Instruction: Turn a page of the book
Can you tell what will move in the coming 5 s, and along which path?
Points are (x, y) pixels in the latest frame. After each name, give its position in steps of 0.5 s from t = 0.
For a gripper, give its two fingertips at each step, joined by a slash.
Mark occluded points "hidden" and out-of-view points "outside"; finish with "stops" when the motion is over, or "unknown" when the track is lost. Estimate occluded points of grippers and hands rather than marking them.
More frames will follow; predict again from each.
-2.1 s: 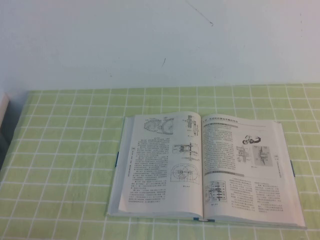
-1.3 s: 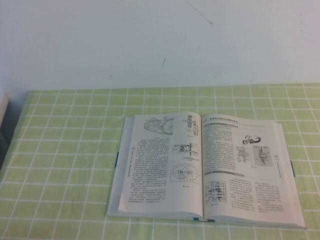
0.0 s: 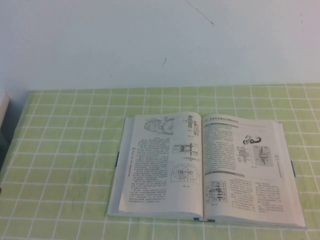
robot's left gripper: outside (52, 142)/(52, 142) (143, 144)/(143, 144) (196, 152)/(196, 152) (197, 175)/(197, 175) (199, 175)/(199, 175) stops
robot's right gripper: outside outside (308, 165)/outside (292, 161)/(305, 162) (285, 153)/(297, 154) (276, 160)/(288, 163) (270, 163)/(281, 167) (268, 161)/(278, 166) (264, 155)/(274, 161) (267, 164)/(276, 170) (265, 164)/(274, 170)

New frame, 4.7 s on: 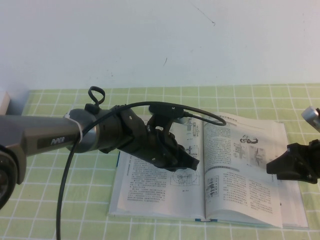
printed book page: (242, 169) (242, 166) (241, 166) (239, 166) (242, 167) (248, 169) (249, 169) (248, 169) (247, 168) (246, 167) (243, 165)
robot's left gripper: (200, 174)/(200, 174) (200, 169)/(200, 169) (205, 150)/(205, 150) (243, 162)/(244, 162) (279, 194)/(279, 194) (258, 200)/(258, 200) (204, 154)/(204, 154) (223, 163)/(224, 163) (213, 174)/(213, 174) stops
robot's right gripper: (267, 169)/(276, 174) (265, 164)/(274, 169) (267, 165)/(276, 170) (261, 160)/(270, 166) (248, 153)/(257, 158) (249, 156)/(257, 159) (293, 163)/(294, 163) (280, 160)/(300, 160) (269, 162)/(286, 164) (264, 160)/(281, 163) (258, 161)/(273, 166)

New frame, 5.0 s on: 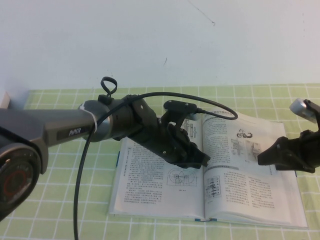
printed book page: (243, 165) (241, 164) (237, 161) (234, 159) (234, 155) (235, 154) (234, 154) (233, 153) (233, 153) (232, 155) (227, 153)
robot's left gripper: (212, 177)/(212, 177) (211, 177)/(211, 177) (212, 177)/(212, 177) (211, 177)/(211, 177) (212, 173)/(212, 173) (213, 153)/(213, 153) (285, 169)/(285, 169) (306, 220)/(306, 220) (295, 231)/(295, 231) (289, 230)/(289, 230) (273, 209)/(273, 209)
robot's right gripper: (258, 161)/(273, 166) (254, 158)/(269, 164) (252, 155)/(266, 162) (244, 154)/(256, 164) (241, 148)/(251, 158) (241, 145)/(252, 156) (241, 145)/(252, 155) (241, 146)/(252, 155) (241, 148)/(252, 156) (241, 151)/(252, 159) (241, 153)/(252, 160)

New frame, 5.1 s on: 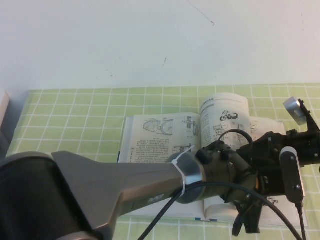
printed book page: (226, 152) (230, 152) (220, 151) (211, 150) (197, 146) (171, 157) (163, 163) stops
robot's left gripper: (272, 209)/(272, 209) (271, 208)/(271, 208) (271, 208)/(271, 209) (256, 192)/(256, 192) (234, 172)/(234, 172) (190, 142)/(190, 143) (182, 129)/(182, 129) (169, 98)/(169, 98) (92, 117)/(92, 118) (32, 177)/(32, 177) (19, 202)/(19, 202)
robot's right gripper: (241, 153)/(251, 160) (248, 156)/(252, 159) (264, 166)/(264, 166) (268, 168)/(268, 168) (268, 168)/(268, 168) (268, 168)/(268, 168) (273, 161)/(273, 161) (288, 123)/(288, 123) outside outside outside

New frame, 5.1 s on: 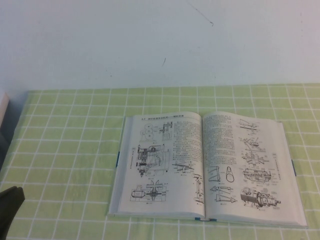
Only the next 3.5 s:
robot's left gripper: (19, 202)/(19, 202) (19, 202)/(19, 202) (19, 202)/(19, 202) (19, 202)/(19, 202) (18, 202)/(18, 202) (18, 202)/(18, 202) (18, 202)/(18, 202) outside

